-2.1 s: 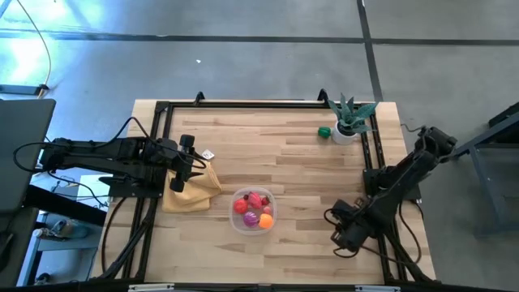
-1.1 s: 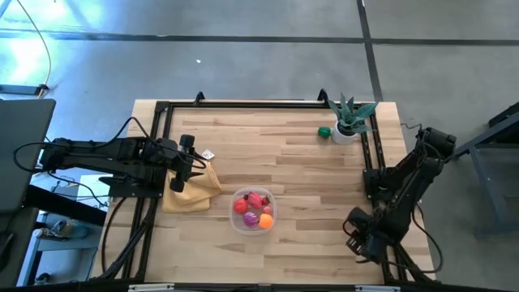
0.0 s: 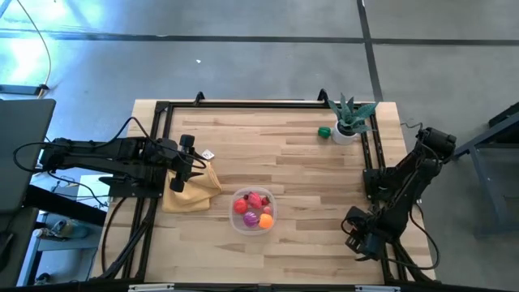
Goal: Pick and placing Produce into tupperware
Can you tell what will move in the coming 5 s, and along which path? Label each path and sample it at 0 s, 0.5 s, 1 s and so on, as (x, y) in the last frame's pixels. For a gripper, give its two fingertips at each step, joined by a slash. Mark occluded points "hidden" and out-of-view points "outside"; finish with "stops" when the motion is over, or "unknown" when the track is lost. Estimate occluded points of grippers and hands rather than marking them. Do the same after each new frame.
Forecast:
red toy strawberry: hidden hidden hidden hidden hidden hidden (330, 220) (291, 202) (268, 201) (263, 203) (263, 204)
robot's right gripper: (353, 234)/(357, 227) (354, 231)/(360, 225) (356, 231)/(360, 226) (355, 231)/(359, 226) (353, 230)/(357, 225) (352, 228)/(355, 225) (331, 227)/(334, 223) (288, 207)/(288, 201) (266, 202)/(265, 197) (264, 206)/(263, 201) (264, 207)/(263, 200)

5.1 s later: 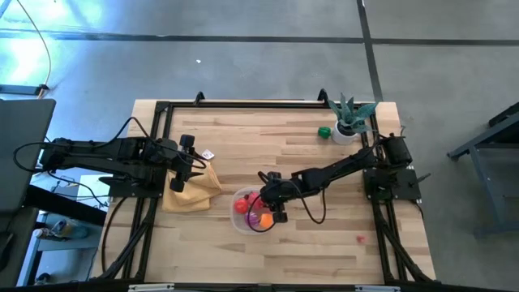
robot's right gripper: (263, 207)/(262, 199) (263, 208)/(262, 199) (264, 207)/(263, 198) (271, 205)/(271, 197) (291, 203)/(292, 195) (315, 205)/(317, 196) (346, 222)/(354, 218) (357, 231)/(365, 228) (360, 240)/(368, 236) stops

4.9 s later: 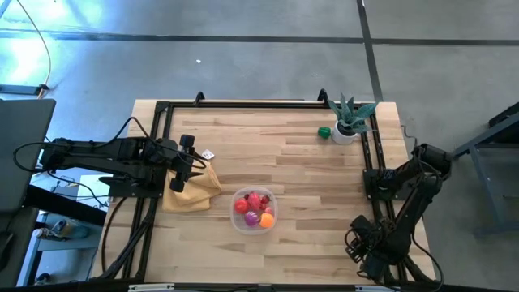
small pink toy fruit: hidden hidden hidden hidden hidden hidden hidden (309, 221) (283, 197) (266, 200) (264, 204)
robot's right gripper: (358, 241)/(368, 233) (357, 242)/(367, 234) (358, 242)/(367, 234) (359, 242)/(367, 236) (358, 243)/(365, 237) (359, 243)/(364, 239) (352, 246)/(357, 242) (314, 231)/(316, 226) (277, 197)/(278, 190) (264, 204)/(264, 197) (263, 209)/(263, 202)

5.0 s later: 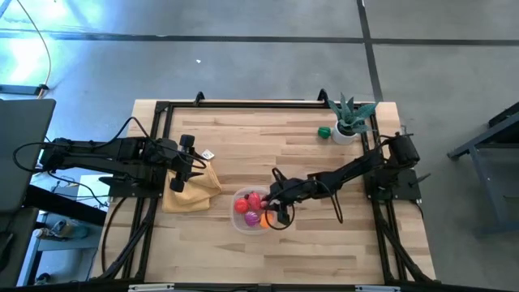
robot's right gripper: (263, 209)/(263, 202) (264, 210)/(264, 204) (265, 210)/(264, 204) (264, 209)/(264, 202) (264, 208)/(263, 202) (263, 208)/(263, 200) (260, 211)/(260, 199) (260, 186)/(260, 173) (295, 99)/(302, 87) (302, 96)/(308, 85) (304, 120)/(308, 110)

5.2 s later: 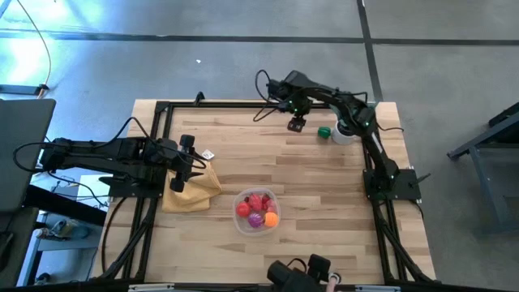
robot's right gripper: (303, 124)/(307, 115) (322, 134)/(326, 125) (323, 135)/(328, 125) (323, 136)/(328, 127) (322, 137)/(329, 127) (321, 140)/(328, 130) (328, 148)/(335, 138) (325, 147)/(332, 138) (323, 145)/(330, 136) stops

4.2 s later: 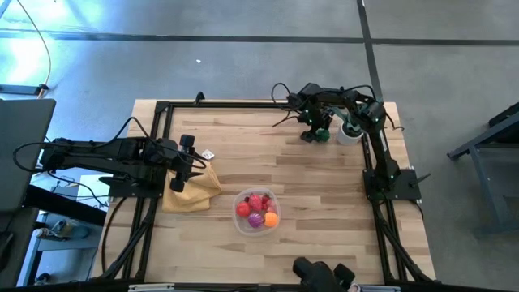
green toy bell pepper: (323, 135) (323, 135) (323, 135) (323, 135) (323, 136) (323, 136) (301, 131) (275, 163) (255, 190) hidden hidden
robot's right gripper: (318, 142)/(325, 133) (321, 142)/(328, 133) (321, 142)/(328, 133) (320, 143)/(327, 134) (321, 142)/(327, 135) (322, 143)/(328, 135) (299, 138)/(304, 131) (264, 149)/(266, 141) (261, 202)/(259, 190) (264, 214)/(265, 202) (265, 213)/(265, 201)

